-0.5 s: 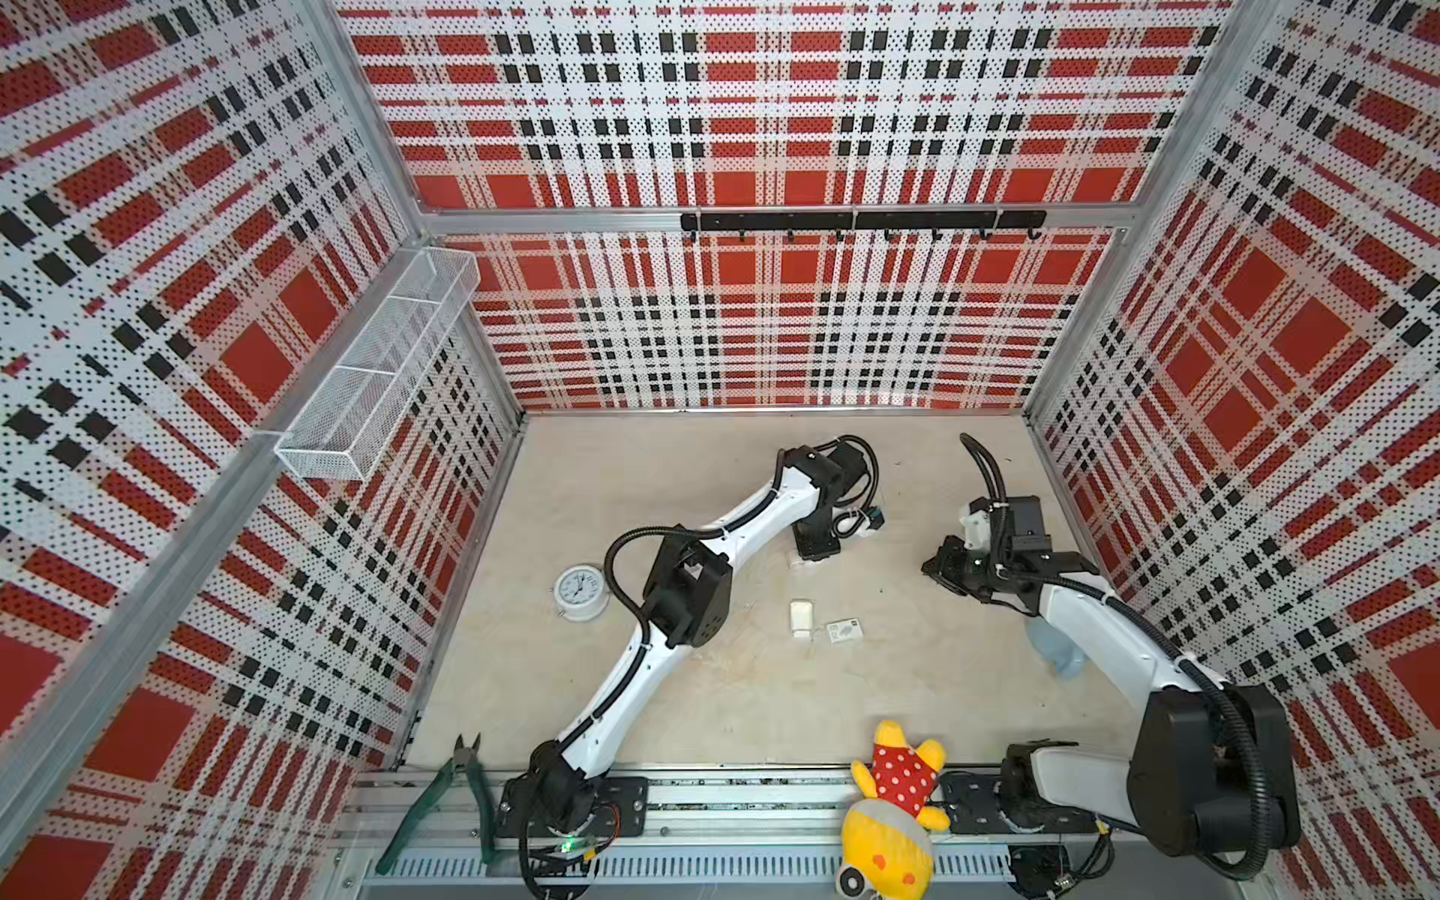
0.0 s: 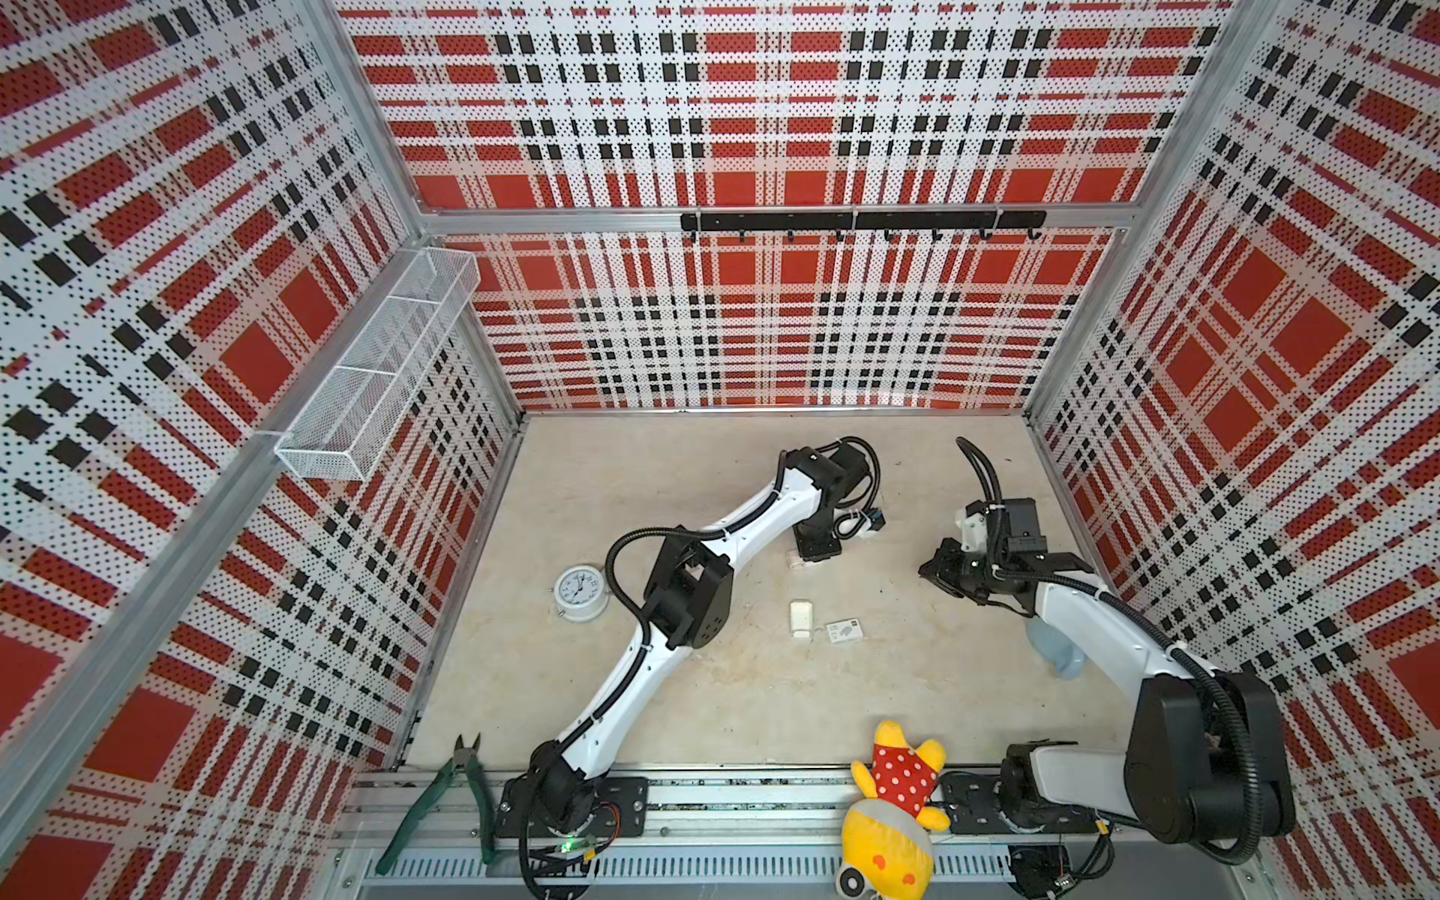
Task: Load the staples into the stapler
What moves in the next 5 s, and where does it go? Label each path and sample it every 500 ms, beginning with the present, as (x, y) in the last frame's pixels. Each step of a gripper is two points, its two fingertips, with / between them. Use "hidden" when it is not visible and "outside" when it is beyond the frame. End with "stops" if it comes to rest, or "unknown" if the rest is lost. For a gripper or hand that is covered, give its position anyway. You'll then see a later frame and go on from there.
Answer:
small pink stapler: (812, 558) (812, 558) (812, 558) (812, 558) (812, 560) (807, 577) (801, 588) (797, 590) (793, 591) stops
robot's left gripper: (814, 558)/(816, 567) (813, 560)/(815, 570) (813, 562)/(815, 571) (812, 562)/(815, 572) (812, 564)/(815, 574) (812, 573)/(815, 583) (809, 589)/(811, 598) (802, 592)/(805, 601) (799, 586)/(802, 596) (794, 584)/(797, 594) (786, 581)/(792, 601)

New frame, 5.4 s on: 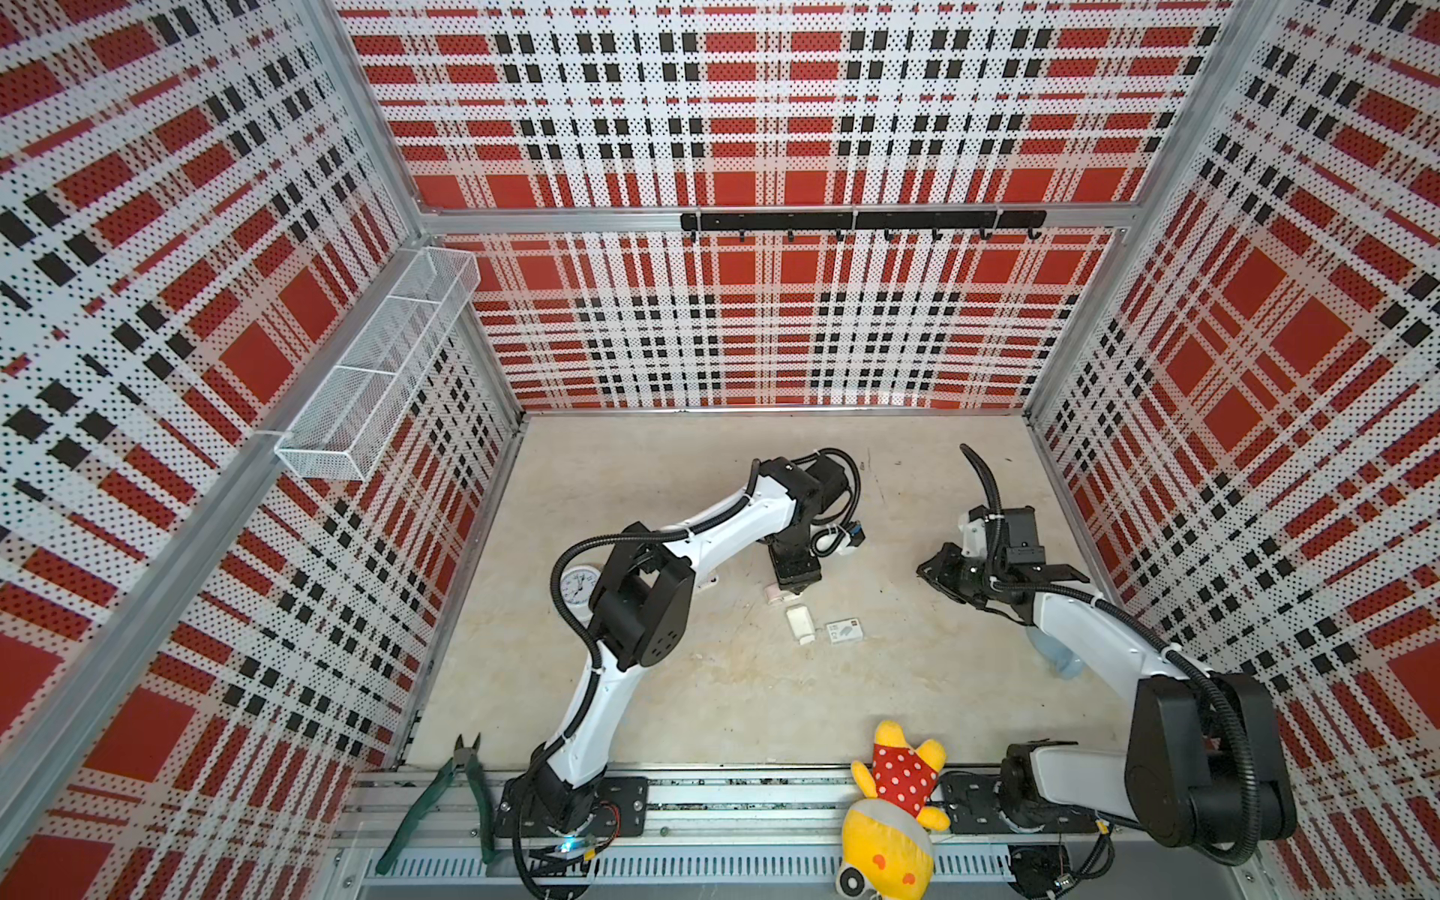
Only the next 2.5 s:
robot's left gripper: (788, 562)/(797, 591) (725, 489)/(756, 528) (598, 529)/(647, 539) (596, 542)/(645, 548) (588, 524)/(640, 527) (592, 519)/(643, 522)
robot's right gripper: (919, 571)/(925, 575) (911, 521)/(957, 533) (936, 523)/(990, 526) stops

